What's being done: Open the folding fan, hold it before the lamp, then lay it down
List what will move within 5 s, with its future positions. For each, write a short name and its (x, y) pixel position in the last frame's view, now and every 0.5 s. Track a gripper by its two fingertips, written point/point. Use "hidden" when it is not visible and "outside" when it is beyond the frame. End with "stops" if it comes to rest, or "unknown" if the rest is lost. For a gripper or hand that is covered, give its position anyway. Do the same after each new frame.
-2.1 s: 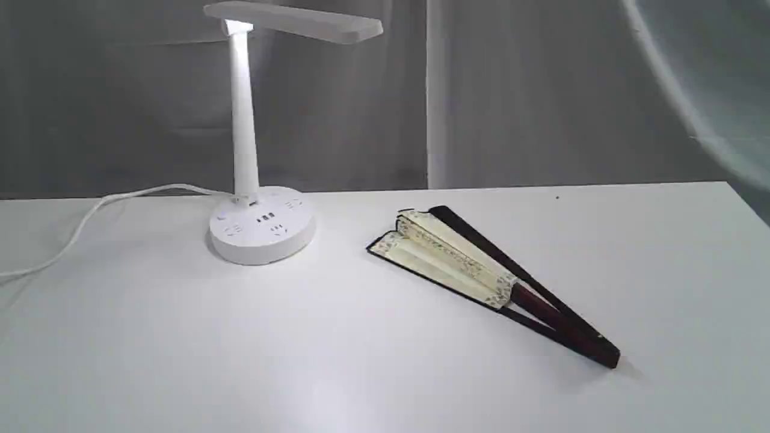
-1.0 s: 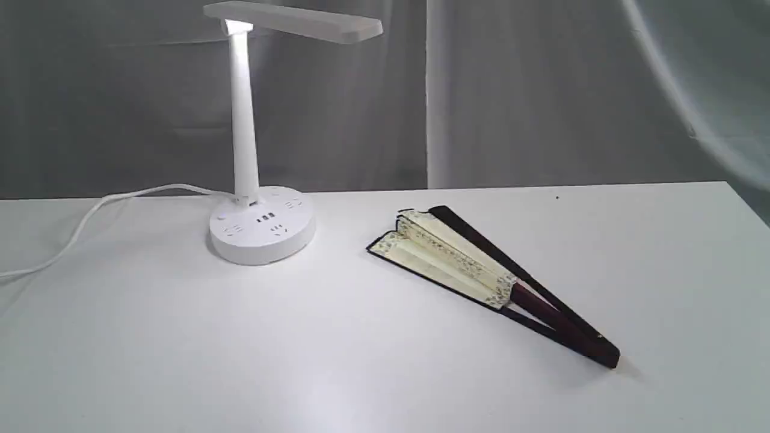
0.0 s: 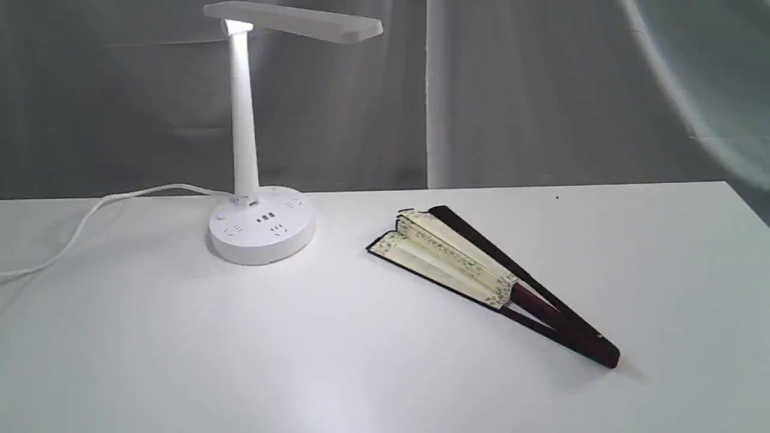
robot's left gripper: outside outside outside outside outside outside (36, 355)/(36, 355) (106, 348)/(106, 348) (161, 338)/(181, 339) (192, 367)/(211, 367) (192, 366)/(211, 365)
robot's right gripper: outside outside outside outside (763, 272)/outside (688, 313)/(719, 322) (631, 266)/(657, 276) (570, 242)/(606, 258) (527, 253)/(555, 270) (513, 266)/(537, 283) (484, 260)/(503, 280)

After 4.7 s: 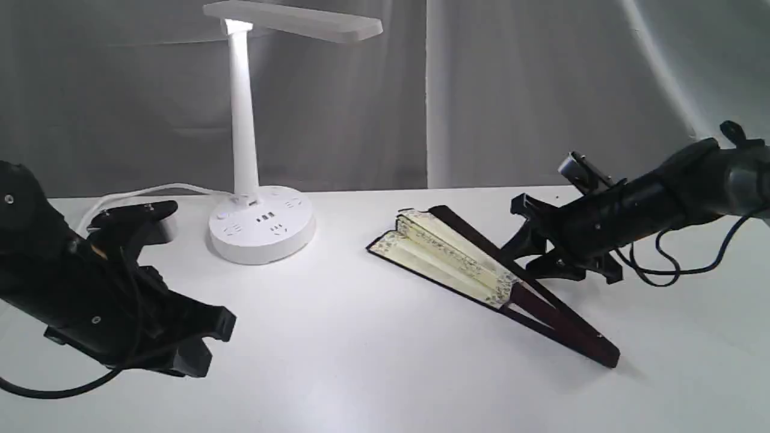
folding paper fan: (485, 277) (478, 278) (494, 260) (511, 244) (532, 244) (565, 280) (563, 289) stops
robot's left gripper: (192, 366)/(211, 366) (192, 366)/(211, 365) (193, 365)/(212, 366) (196, 386)/(230, 386) (272, 409)/(288, 415) (314, 340)/(316, 341) (351, 279)/(354, 280) (354, 301)/(355, 302) (306, 353)/(306, 353) (381, 317)/(381, 317) (364, 268)/(370, 270)
robot's right gripper: (501, 264)/(525, 281) (484, 262)/(501, 279) (491, 268)/(497, 274) (518, 225)/(521, 229) (546, 210)/(548, 215) (583, 257)/(586, 263) (581, 269)/(583, 275) stops

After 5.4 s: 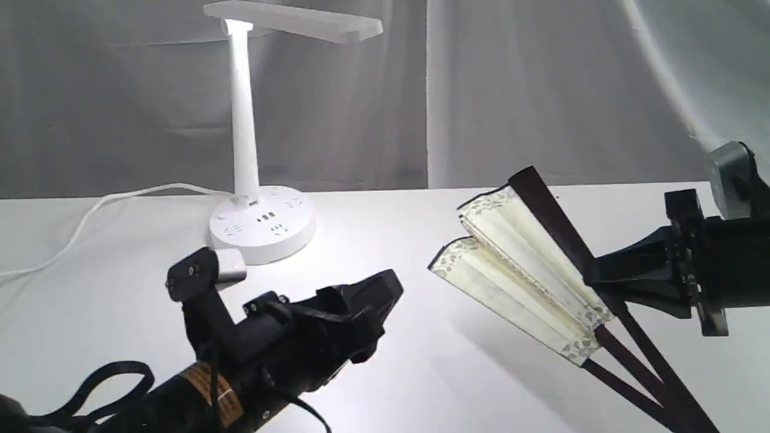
folding paper fan: (563, 293) (563, 292) (563, 287) (562, 283) (568, 283) (589, 300) (598, 312) (585, 303) (586, 293) (590, 272) (559, 255)
robot's left gripper: (356, 293)/(399, 281) (442, 301)/(463, 256) (476, 304)/(475, 253) (491, 278)/(485, 239) (483, 256)/(483, 253) (507, 265)/(507, 264) (511, 269)/(511, 267) (507, 267)/(507, 266) (508, 251)/(508, 250) (503, 210)/(503, 208) (467, 217)/(467, 215)
robot's right gripper: (582, 275)/(584, 280) (582, 275)/(584, 280) (581, 270)/(583, 274) (581, 269)/(583, 274) (580, 258)/(583, 264) (574, 223)/(584, 260) (571, 229)/(576, 262) (573, 236)/(575, 250) (575, 231)/(575, 237) (578, 206)/(578, 213) (583, 187)/(583, 193)

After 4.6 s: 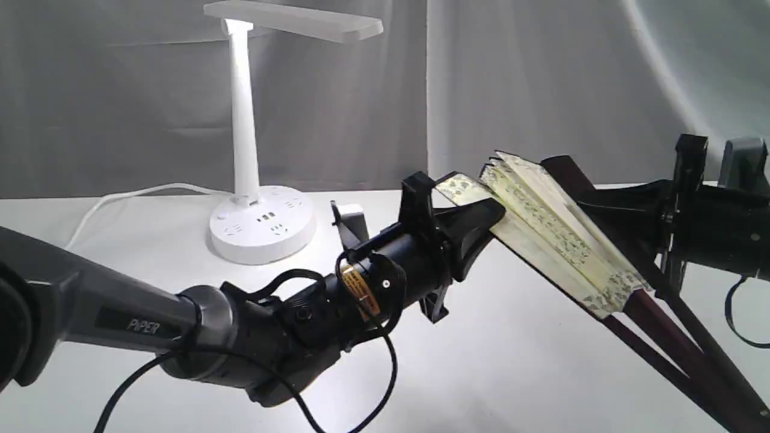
folding paper fan: (590, 267) (551, 251) (541, 238) (531, 237) (520, 247) (469, 230) (418, 214) (367, 197) (338, 173) (309, 150) (311, 151)
robot's left gripper: (500, 207)/(500, 206) (452, 221)/(452, 220) (371, 238)/(371, 236) (357, 285)/(356, 283) (328, 327)/(327, 325) (323, 327)/(322, 326) (258, 303)/(257, 301) (130, 262)/(129, 260) (60, 227)/(59, 225) (34, 197)/(32, 194) (45, 211)/(43, 208)
robot's right gripper: (579, 204)/(579, 210) (585, 185)/(585, 191) (663, 181)/(663, 187) (723, 194)/(722, 200) (769, 201)/(768, 207) (768, 202)/(767, 209) (715, 182)/(714, 188) (609, 179)/(608, 186) (573, 168)/(573, 176) (581, 132)/(580, 140) (583, 127)/(583, 136)

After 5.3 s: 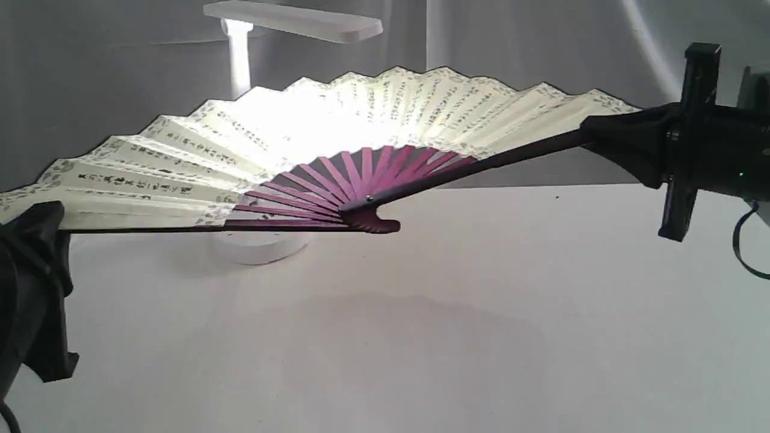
folding paper fan: (315, 156) (315, 158) (315, 158) (315, 159) (315, 159) (319, 159) (349, 189) (390, 237) (431, 257) (455, 275) (459, 286)
robot's left gripper: (47, 214)/(46, 211) (46, 216)/(44, 214) (46, 216)/(44, 214) (46, 217)/(44, 214) (46, 217)/(44, 214) (51, 214)/(49, 211) (84, 247)/(83, 245) (129, 278)/(128, 275) (197, 284)/(197, 282) (239, 298)/(239, 296) (246, 312)/(246, 310)
robot's right gripper: (583, 128)/(583, 136) (583, 128)/(583, 137) (584, 128)/(583, 137) (584, 129)/(583, 137) (584, 129)/(584, 137) (584, 130)/(584, 138) (586, 146)/(586, 154) (624, 209)/(625, 217) (657, 234)/(658, 242) (669, 263)/(671, 271) (669, 280)/(675, 299)

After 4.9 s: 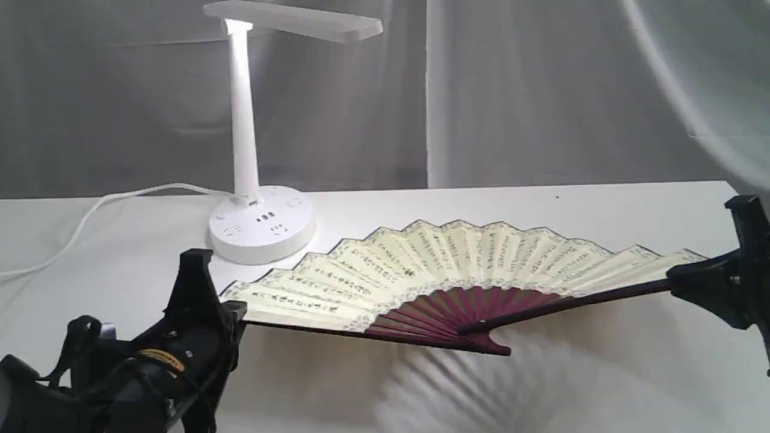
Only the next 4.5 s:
folding paper fan: (458, 281) (462, 306) (469, 326) (466, 328) stops
robot's left gripper: (244, 316)/(244, 314) (254, 331)/(255, 316) (256, 397)/(268, 338) (250, 376)/(275, 317) (248, 367)/(287, 325) (216, 366)/(223, 363) (97, 350)/(100, 350) (8, 363)/(12, 363) outside/(2, 327) outside
robot's right gripper: (669, 274)/(673, 287) (662, 313)/(672, 334) (668, 329)/(682, 354) (662, 344)/(702, 393) (684, 318)/(723, 352) (648, 330)/(678, 343) (674, 329)/(707, 333) (753, 355)/outside outside outside

